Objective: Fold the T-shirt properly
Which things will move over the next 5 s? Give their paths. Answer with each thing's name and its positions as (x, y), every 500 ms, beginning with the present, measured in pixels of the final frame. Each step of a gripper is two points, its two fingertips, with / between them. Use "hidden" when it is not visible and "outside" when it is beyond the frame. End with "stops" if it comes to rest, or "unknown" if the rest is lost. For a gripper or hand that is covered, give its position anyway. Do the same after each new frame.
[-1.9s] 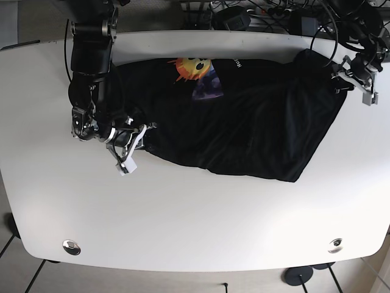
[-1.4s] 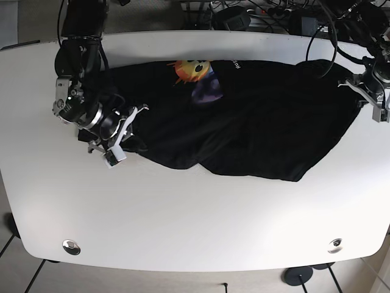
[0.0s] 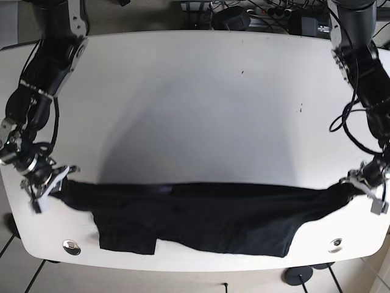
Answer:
black T-shirt: (196, 217) (196, 172) (197, 135) (203, 130) (203, 127) (204, 125) (204, 124) (197, 125) (188, 126) (183, 127) (183, 127)
robot's left gripper: (345, 202)/(345, 202) (341, 106)/(341, 106) (338, 131)/(338, 131) (341, 95)/(340, 95) (359, 79)/(340, 76) (345, 60)/(329, 62) (335, 53)/(333, 53) (343, 106)/(342, 106) (329, 127)/(329, 128) (324, 146)/(311, 150) (329, 140)/(311, 134)
robot's right gripper: (72, 198)/(70, 198) (82, 97)/(80, 97) (85, 87)/(83, 87) (85, 88)/(84, 88) (86, 88)/(84, 88) (86, 88)/(84, 88) (89, 87)/(88, 88) (89, 82)/(87, 82) (79, 68)/(77, 68) (79, 68)/(78, 68) (84, 71)/(73, 72)

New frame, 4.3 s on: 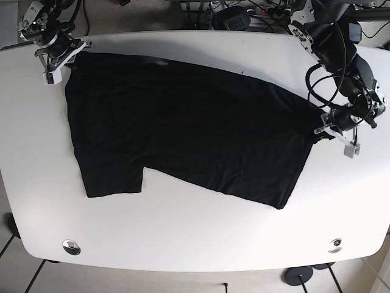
black T-shirt: (183, 127) (183, 127) (183, 126) (183, 126) (183, 126) (195, 119) (207, 112) stops
robot's left gripper: (317, 141)/(316, 141) (348, 152)/(333, 154) (329, 126)/(312, 122) (320, 123)/(317, 122) (320, 123)/(317, 123) (340, 110)/(337, 110) (355, 50)/(352, 50) (370, 99)/(356, 98) (347, 132)/(334, 130) (351, 149)/(329, 153) (337, 146)/(318, 150)
robot's right gripper: (80, 68)/(78, 68) (80, 69)/(77, 69) (86, 72)/(75, 73) (73, 69)/(58, 66) (86, 59)/(75, 56) (82, 60)/(80, 60) (97, 59)/(93, 60) (86, 73)/(59, 75) (101, 128)/(77, 128) (111, 124)/(93, 124) (111, 121)/(110, 121)

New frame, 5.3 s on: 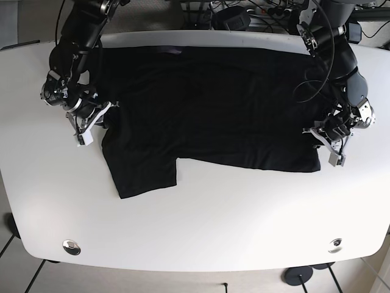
black T-shirt: (209, 111) (213, 125) (206, 259) (208, 200) (210, 140) (212, 116) (213, 102) (213, 99) stops
robot's left gripper: (313, 143)/(310, 143) (336, 173)/(335, 172) outside (364, 249)/(363, 248) (350, 114)/(349, 114) (358, 63)/(342, 62) (379, 108)/(360, 106) (362, 142)/(343, 140) (360, 147)/(343, 148) (351, 131)/(335, 133) (328, 131)/(328, 131)
robot's right gripper: (111, 122)/(109, 122) (99, 149)/(97, 149) (56, 286)/(54, 287) (50, 236)/(48, 237) (80, 90)/(78, 90) (95, 44)/(74, 47) (82, 85)/(53, 88) (112, 134)/(84, 139) (125, 128)/(111, 131) (118, 128)/(116, 128) (118, 128)/(116, 128)

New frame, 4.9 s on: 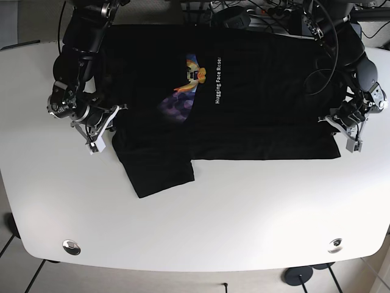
black T-shirt: (214, 98) (215, 102) (213, 248) (204, 223) (205, 139) (205, 115) (209, 109) (213, 104) (216, 99) stops
robot's left gripper: (327, 131)/(326, 131) (332, 148)/(332, 148) (356, 276)/(355, 276) (354, 223)/(354, 223) (347, 103)/(347, 103) (354, 80)/(345, 78) (362, 111)/(343, 108) (331, 84)/(326, 83) (341, 57)/(335, 56) (354, 124)/(339, 121) (355, 128)/(340, 126)
robot's right gripper: (118, 128)/(116, 128) (109, 142)/(107, 143) (68, 274)/(66, 275) (68, 218)/(66, 218) (91, 89)/(89, 90) (99, 55)/(80, 61) (107, 73)/(79, 82) (111, 60)/(104, 62) (104, 46)/(96, 50) (117, 125)/(89, 134) (145, 155)/(122, 161)

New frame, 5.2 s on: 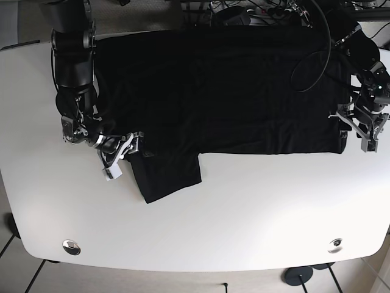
black T-shirt: (217, 99) (217, 98) (217, 104) (217, 100) (218, 83) (218, 75) (217, 76) (219, 77) (222, 77) (224, 77) (224, 73)
robot's left gripper: (358, 135)/(343, 135) (356, 133)/(338, 138) (327, 145)/(327, 145) (341, 154)/(340, 154) (348, 98)/(347, 98) (370, 110)/(351, 108) (358, 104)/(345, 103) (343, 116)/(332, 116) (349, 128)/(349, 128) (347, 127)/(347, 127) (369, 104)/(368, 104)
robot's right gripper: (152, 152)/(137, 156) (147, 150)/(145, 151) (144, 154)/(143, 155) (105, 159)/(104, 159) (108, 106)/(107, 107) (113, 99)/(83, 110) (110, 102)/(81, 111) (111, 99)/(82, 108) (106, 100)/(93, 104) (138, 96)/(126, 101) (131, 90)/(129, 91)

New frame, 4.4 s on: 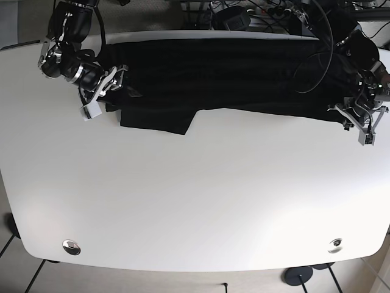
black T-shirt: (224, 78) (224, 74) (224, 70) (224, 66) (215, 95) (211, 111) (212, 111) (213, 110) (213, 109) (211, 110) (196, 111)
robot's left gripper: (348, 127)/(347, 127) (368, 117)/(367, 117) (369, 80)/(357, 80) (354, 75)/(348, 74) (338, 88)/(334, 88) (342, 110)/(332, 109) (354, 105)/(339, 109) (340, 111)/(326, 114) (345, 115)/(330, 117) (325, 117)/(323, 117) (258, 125)/(256, 123)
robot's right gripper: (140, 95)/(121, 102) (131, 99)/(129, 100) (127, 72)/(111, 79) (151, 84)/(138, 93) (140, 82)/(137, 83) (117, 113)/(114, 114) (120, 110)/(117, 111) stops

